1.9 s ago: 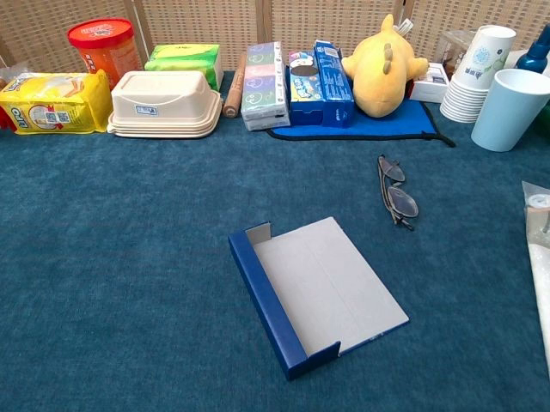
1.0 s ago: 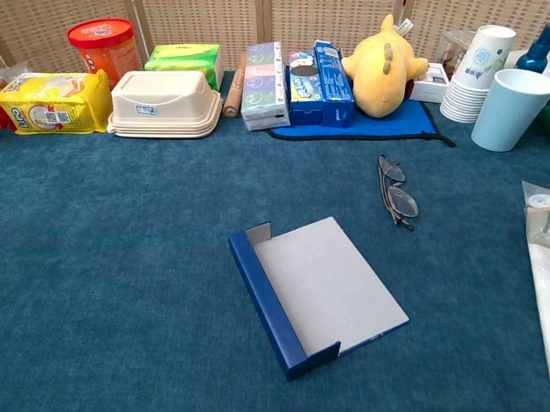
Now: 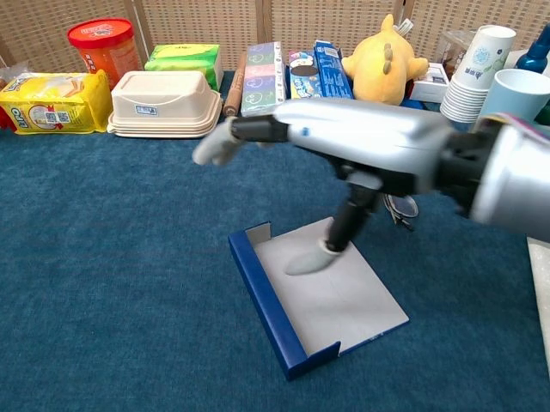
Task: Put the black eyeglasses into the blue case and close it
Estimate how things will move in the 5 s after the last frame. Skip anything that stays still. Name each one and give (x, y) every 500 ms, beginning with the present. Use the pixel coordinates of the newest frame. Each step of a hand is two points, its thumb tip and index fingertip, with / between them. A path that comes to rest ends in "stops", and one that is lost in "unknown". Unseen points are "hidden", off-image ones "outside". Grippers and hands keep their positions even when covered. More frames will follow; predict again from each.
blue glasses case: (315, 295) (315, 295) (315, 295) (315, 295) (325, 286) (358, 262) (383, 262) (389, 261) (389, 261) (388, 257) (399, 255)
black eyeglasses: (397, 191) hidden (397, 191) (397, 191) (397, 191) hidden (402, 191) (406, 190) (406, 190) (407, 189) (418, 187)
five-fingered robot hand: (288, 270)/(196, 160) (207, 271)/(122, 154) (203, 279)/(123, 174) (217, 273)/(138, 177) (236, 251)/(164, 162) (289, 212)/(224, 133) (360, 183)/(304, 105) (401, 180)/(345, 99) (384, 174)/(323, 93) (387, 176)/(327, 114) (443, 193)/(372, 126)

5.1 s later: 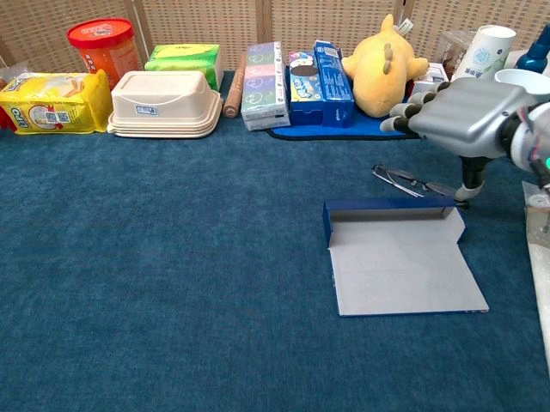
black eyeglasses: (420, 186) (420, 186) (420, 186) (424, 182) (439, 170) (434, 181) (438, 181) (447, 173) (443, 178) stops
five-fingered robot hand: (457, 197)/(382, 128) (431, 165)/(367, 85) (393, 180)/(336, 107) (409, 185)/(351, 117) (431, 168)/(372, 101) (422, 179)/(364, 106) (449, 194)/(386, 126) (466, 178)/(399, 111) (456, 185)/(399, 121) (441, 191)/(404, 143) (436, 187)/(415, 158)

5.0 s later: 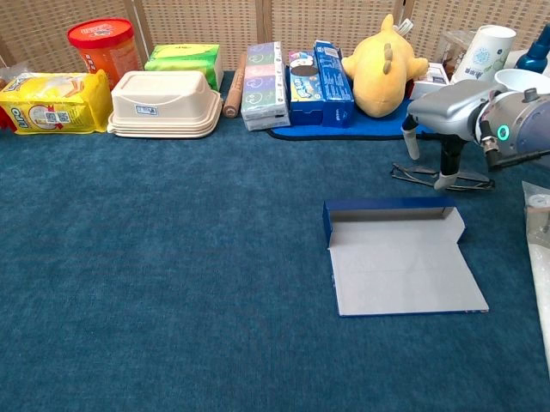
black eyeglasses: (443, 178) (443, 178) (446, 176) (447, 173) (444, 171) (439, 161) (437, 156) (432, 151) (434, 166) (435, 207) (413, 231)
five-fingered robot hand: (436, 187)/(415, 158) (443, 182)/(427, 157) (446, 180)/(434, 160) (448, 179)/(441, 161) (440, 174)/(437, 158) (433, 161)/(433, 154) (430, 154)/(430, 151) (427, 149)/(426, 146) (430, 165)/(429, 161) (429, 205)/(427, 200) (411, 228)/(407, 223)

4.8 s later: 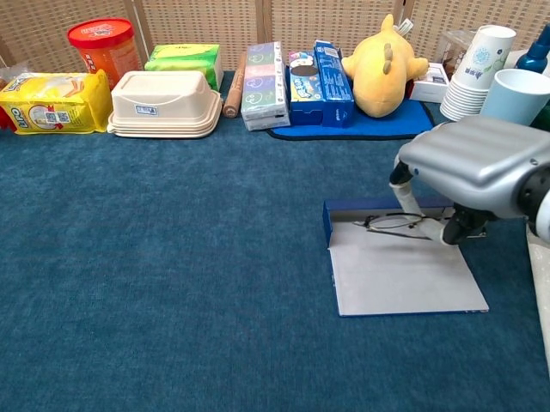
black eyeglasses: (420, 227) (403, 237) (390, 244) (388, 249) (391, 275) (392, 281) (392, 282) (392, 282) (390, 266) (393, 245) (396, 241)
five-fingered robot hand: (418, 224)/(415, 220) (399, 234)/(395, 229) (386, 242)/(369, 226) (385, 247)/(343, 208) (408, 271)/(329, 190) (425, 273)/(333, 186) (428, 282)/(331, 194) (410, 292)/(313, 204) (395, 270)/(303, 188) (399, 242)/(312, 164) (408, 238)/(322, 162)

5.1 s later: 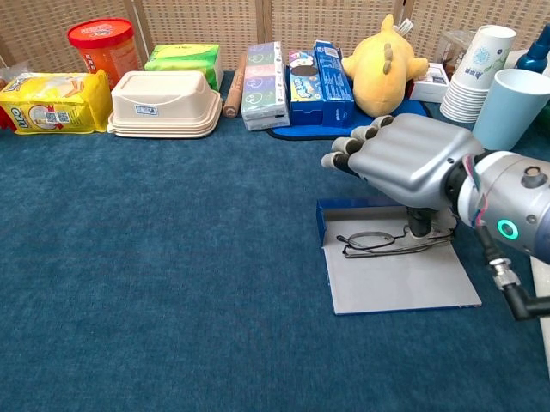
blue glasses case: (394, 252) (394, 252) (395, 252) (395, 251) (395, 251) (396, 253) (418, 289) (421, 296) (412, 315) (401, 343) (393, 362)
black eyeglasses: (396, 240) (396, 240) (392, 230) (390, 224) (390, 224) (391, 226) (407, 255) (409, 258) (404, 275) (395, 298) (389, 314)
five-fingered robot hand: (409, 238)/(323, 162) (407, 250)/(325, 173) (406, 240)/(324, 167) (398, 235)/(327, 162) (392, 242)/(342, 171) (404, 264)/(359, 199) (414, 300)/(374, 229) (438, 281)/(403, 209) (450, 316)/(408, 236) (455, 353)/(406, 265) (451, 378)/(397, 282)

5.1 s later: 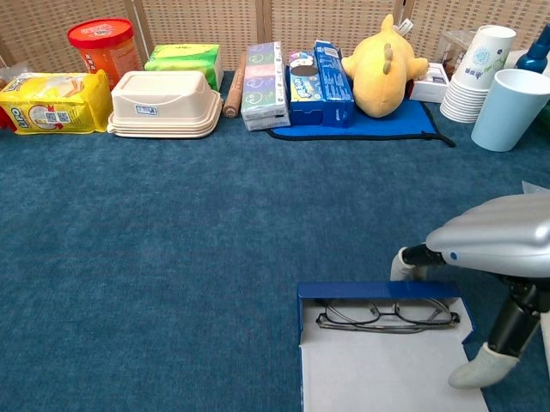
blue glasses case: (392, 365) (384, 382) (384, 382) (384, 382) (384, 382) (384, 382) (384, 382) (384, 382) (364, 362) (352, 330) (352, 324)
black eyeglasses: (388, 317) (383, 333) (383, 333) (383, 333) (383, 333) (383, 333) (383, 333) (383, 333) (368, 319) (354, 299) (354, 299)
five-fingered robot hand: (450, 382)/(395, 284) (451, 405)/(389, 299) (438, 366)/(361, 230) (477, 372)/(377, 212) (510, 402)/(415, 253) (507, 410)/(428, 303) (479, 410)/(410, 343) (455, 410)/(382, 346) (424, 410)/(347, 323) (424, 404)/(349, 267) (416, 390)/(358, 294)

